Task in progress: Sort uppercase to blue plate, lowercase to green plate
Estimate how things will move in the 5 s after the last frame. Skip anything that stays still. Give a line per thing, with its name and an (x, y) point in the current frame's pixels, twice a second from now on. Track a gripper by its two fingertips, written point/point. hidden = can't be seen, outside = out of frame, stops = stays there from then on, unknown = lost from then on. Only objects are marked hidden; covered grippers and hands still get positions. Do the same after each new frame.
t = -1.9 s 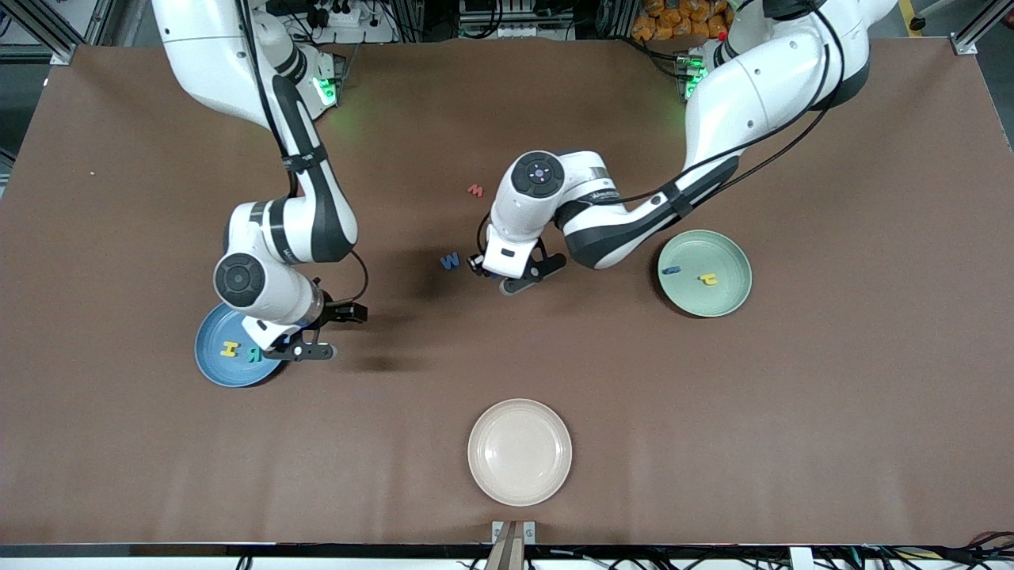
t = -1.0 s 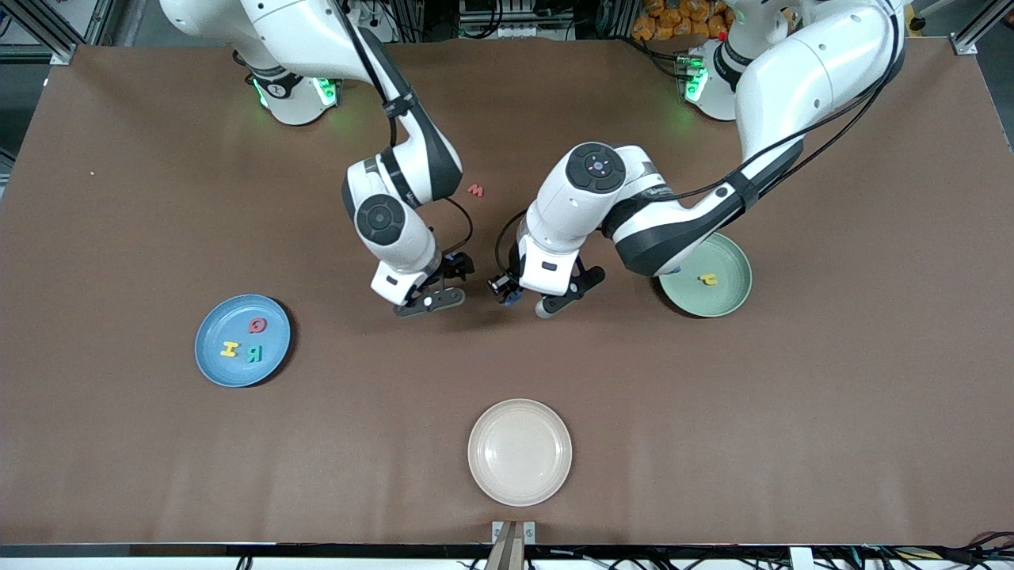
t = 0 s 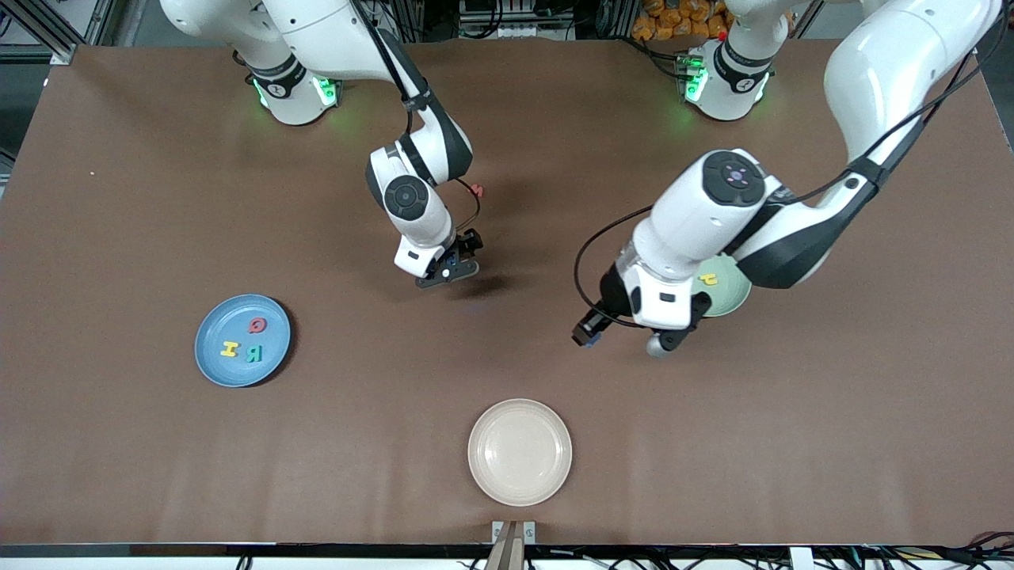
blue lowercase letter m: (588, 339) hidden hidden hidden hidden hidden (700, 252) (700, 252) (700, 252) hidden (700, 252)
robot's left gripper: (576, 340)/(590, 327) (639, 343)/(652, 330) (702, 334)/(717, 323) (720, 304)/(737, 296) (702, 267)/(719, 262) (701, 252)/(718, 247) (691, 254)/(722, 246) (694, 275)/(728, 266) (663, 274)/(699, 261) (588, 255)/(619, 234) (527, 257)/(550, 231)
robot's right gripper: (434, 264)/(470, 252) (433, 264)/(470, 252) (432, 267)/(468, 252) (430, 268)/(466, 254) (434, 268)/(463, 258) (443, 268)/(458, 262) (410, 291)/(426, 288) (300, 333)/(318, 331) (236, 342)/(255, 340) (243, 333)/(266, 330) (225, 335)/(270, 329)

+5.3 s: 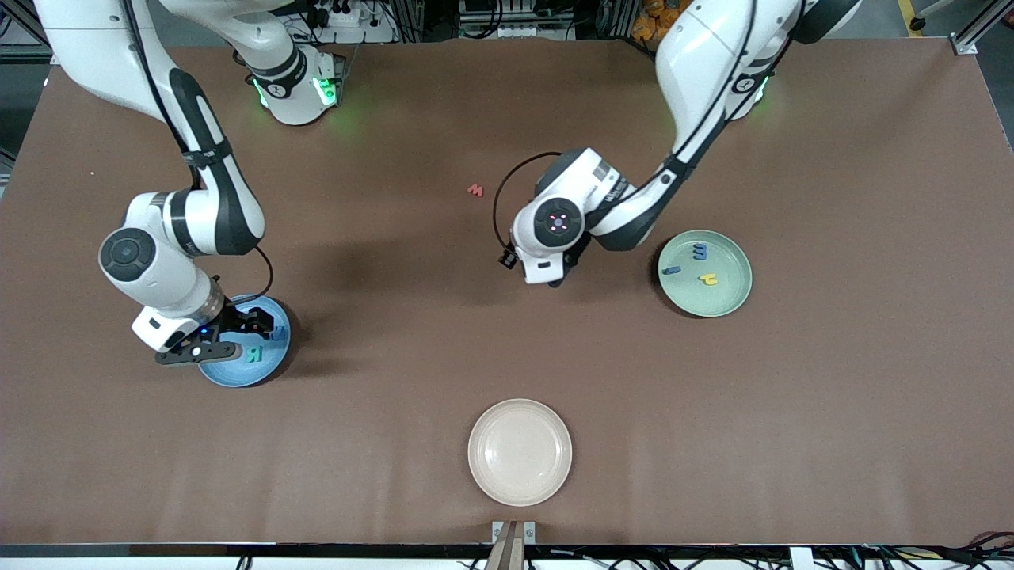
robot's left gripper: (507, 252)/(525, 225) (482, 224)/(495, 197) (472, 215)/(481, 188) (460, 204)/(470, 179) stops
robot's right gripper: (217, 341)/(263, 335) (190, 336)/(237, 333) (182, 336)/(230, 333) (180, 336)/(228, 333) (179, 335)/(227, 333) (180, 335)/(228, 332) (180, 334)/(228, 332) (163, 321)/(214, 318) (139, 297)/(193, 295) (107, 281)/(164, 279) (68, 256)/(133, 254)

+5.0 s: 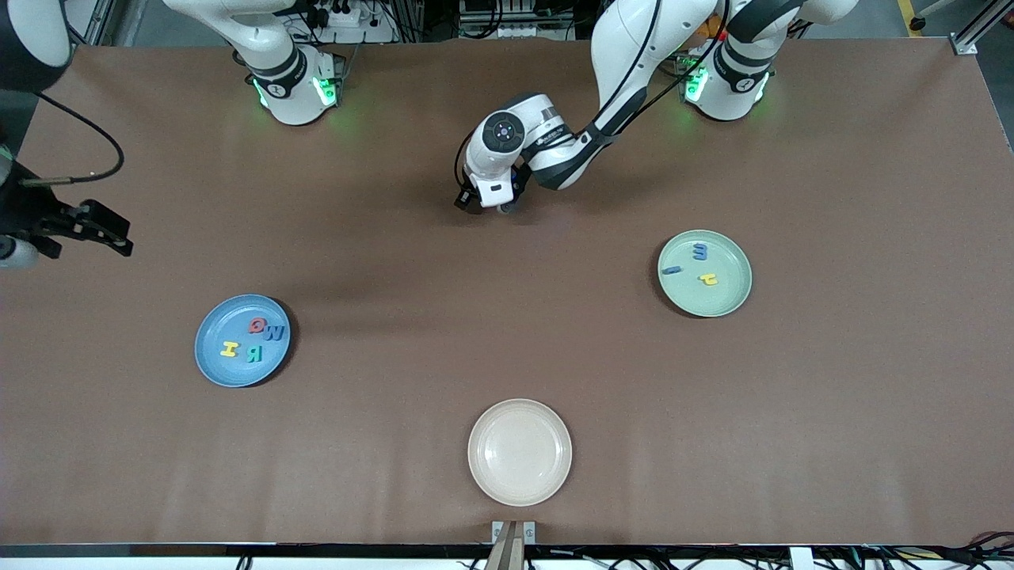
robot's left gripper: (463, 197)/(473, 179) (469, 195)/(479, 176) (471, 196)/(481, 179) (474, 192)/(482, 179) (476, 190)/(481, 179) (476, 197)/(482, 187) (481, 230)/(486, 219) (493, 250)/(498, 239) (511, 276)/(517, 264) (539, 280)/(547, 268) (596, 273)/(605, 262)

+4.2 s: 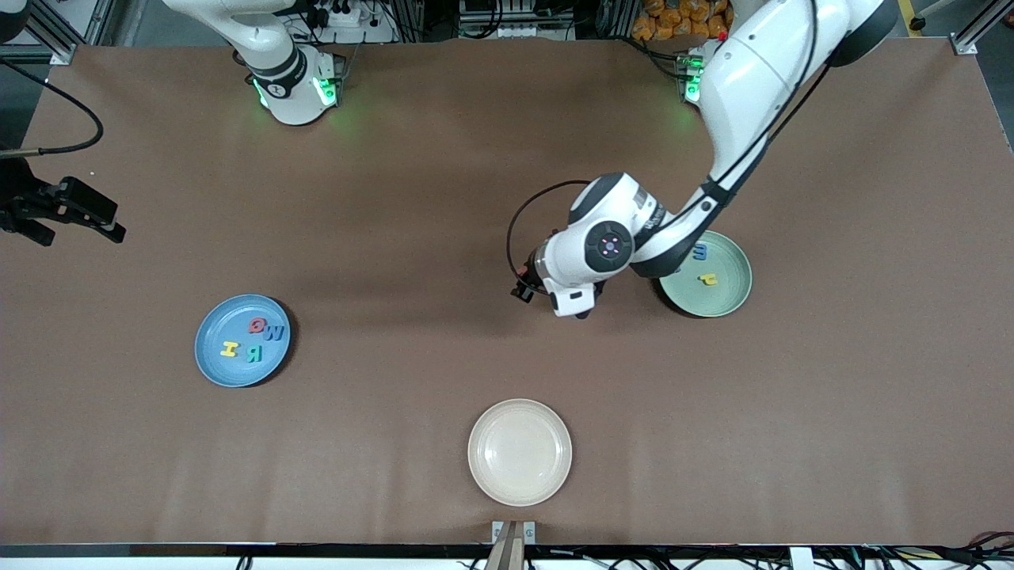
red lowercase letter w: hidden hidden (648, 258) (693, 251) hidden hidden (715, 256) stops
robot's left gripper: (519, 280)/(526, 268) (555, 276)/(564, 264) (618, 270)/(628, 259) (687, 252)/(699, 243) (731, 243)/(744, 235) (721, 244)/(732, 237) (716, 255)/(741, 239) (732, 280)/(765, 265) (785, 281)/(827, 268) (830, 267)/(884, 256) (862, 242)/(922, 233)

